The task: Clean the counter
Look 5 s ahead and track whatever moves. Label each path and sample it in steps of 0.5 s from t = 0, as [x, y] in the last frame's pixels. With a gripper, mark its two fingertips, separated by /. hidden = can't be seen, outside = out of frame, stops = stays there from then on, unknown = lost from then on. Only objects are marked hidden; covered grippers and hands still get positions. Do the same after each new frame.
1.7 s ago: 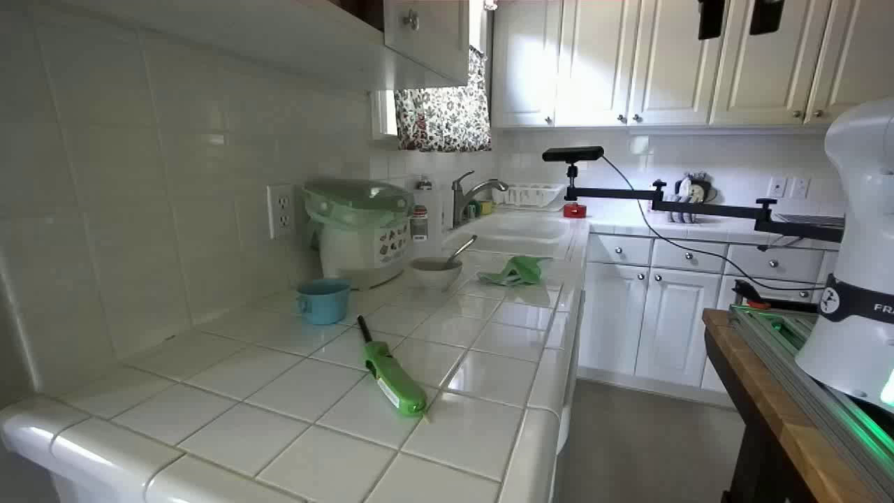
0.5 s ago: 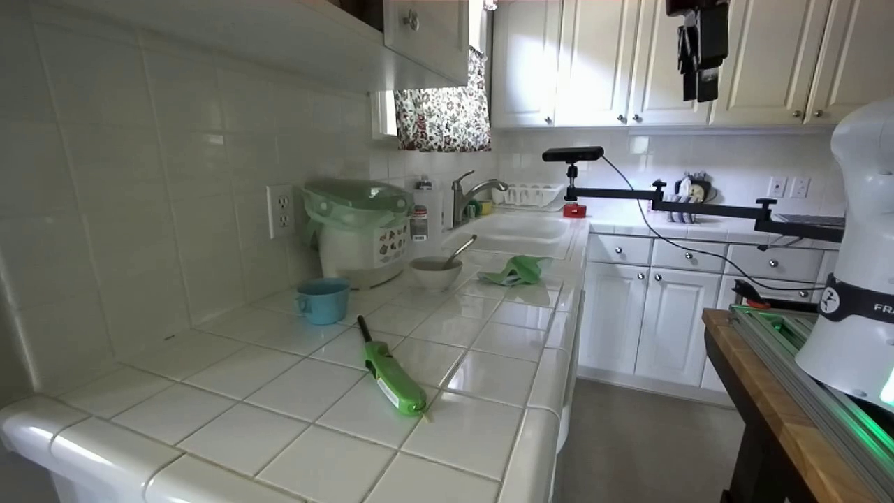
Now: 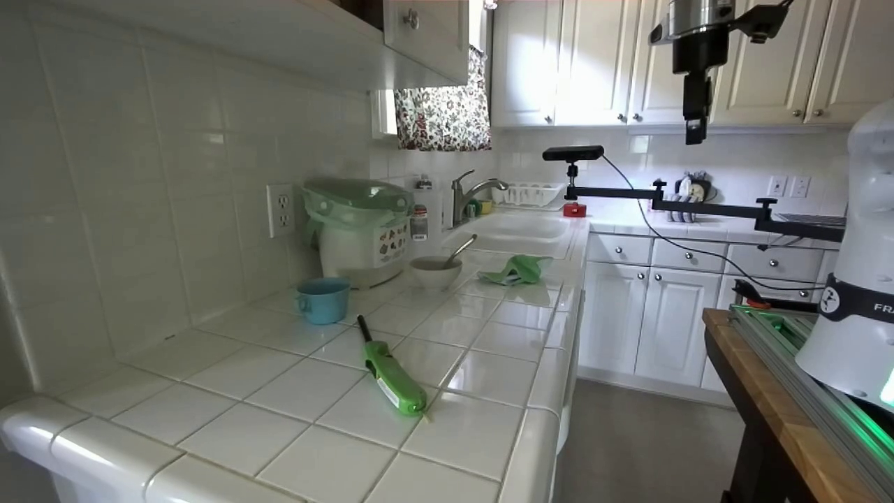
gripper: [697, 140]/[693, 145] [696, 139]/[693, 144] [696, 139]/[693, 144] [683, 146]/[679, 152] [602, 196]/[588, 202] [573, 210]/[556, 217] [561, 228]/[543, 238] [531, 235]/[510, 245] [522, 247]/[501, 258] [523, 255]/[504, 264] [517, 263]/[511, 266]

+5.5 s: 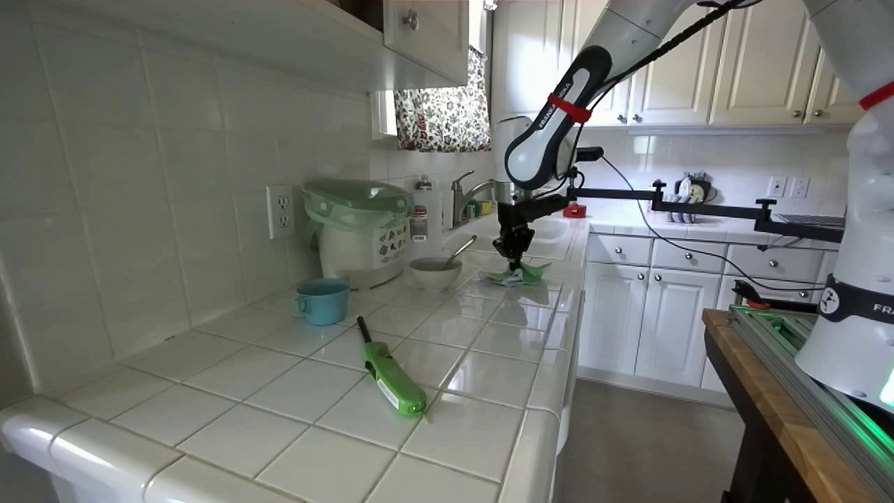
green cloth: [518, 274] [523, 252] [528, 231] [507, 247] [486, 275] [496, 320] [508, 322] [498, 331] [495, 327] [510, 304] [488, 319]
gripper: [515, 268]/[514, 269] [508, 222]/[507, 222] [530, 203]/[529, 203] [524, 212]/[524, 212] [494, 240]/[493, 240] [509, 296]/[509, 296] [523, 304]/[523, 304] [522, 321]/[522, 322] [504, 329]/[504, 330] [528, 293]/[528, 293] [508, 311]/[507, 312]

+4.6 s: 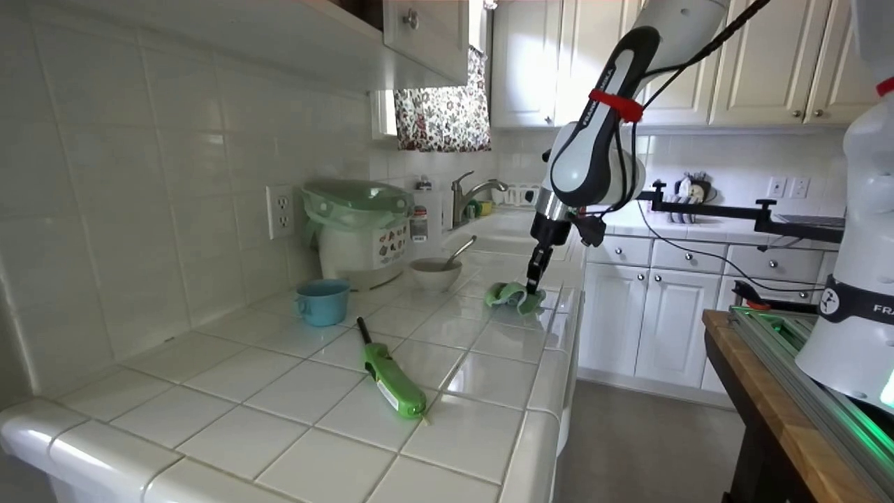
green cloth: [514, 298] [485, 322] [507, 302] [506, 300] [491, 315] [501, 304] [514, 284] [506, 281] [499, 278] stops
gripper: [530, 291]/[529, 291] [503, 318]/[503, 319] [515, 306]/[515, 307] [531, 291]/[530, 292] [501, 319]/[501, 320] [515, 298]/[515, 298] [525, 277]/[524, 277] [526, 264]/[517, 271] [536, 234]/[521, 244] [534, 224]/[519, 235] [539, 221]/[523, 232]

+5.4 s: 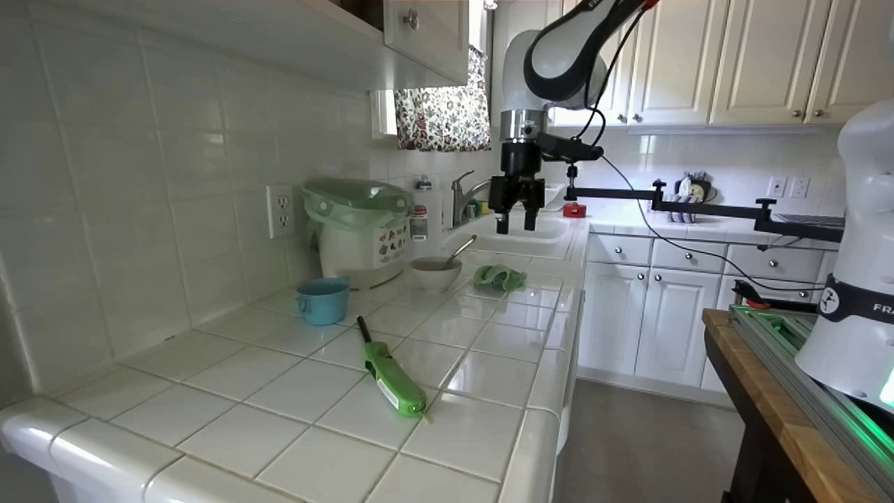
thin pale stick: [407, 387] [407, 387] [407, 387] [407, 387] [407, 387] [407, 387] [407, 387] [407, 387] [409, 386] [425, 377] [438, 370]
gripper: [529, 230]/[505, 235] [505, 224]/[475, 225] [497, 242]/[466, 244] [451, 255]/[415, 256] [447, 279]/[406, 282] [454, 297]/[413, 304] [434, 320]/[390, 330] [411, 321]/[365, 330] [391, 335]/[342, 346] [376, 339]/[349, 346] [365, 343]/[358, 345]

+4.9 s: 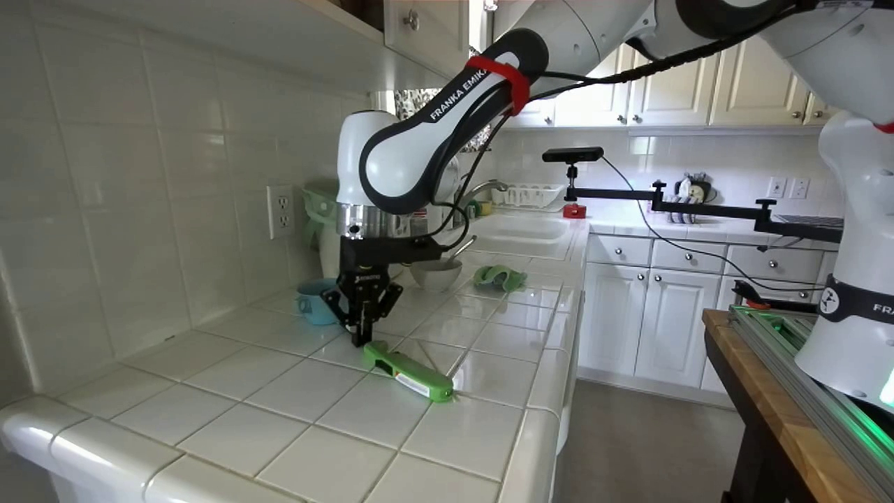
green utility lighter: [402, 367] [411, 347] [421, 326] [449, 312] [457, 302] [456, 309] stops
gripper: [366, 342]/[359, 344] [363, 333]/[356, 335] [381, 317]/[374, 319] [410, 313]/[405, 315] [417, 296]/[413, 299] [417, 308]/[414, 310] [417, 304]/[406, 312] [422, 260]/[402, 269] [426, 271]/[406, 282] [434, 227]/[416, 231] [470, 210]/[455, 210]

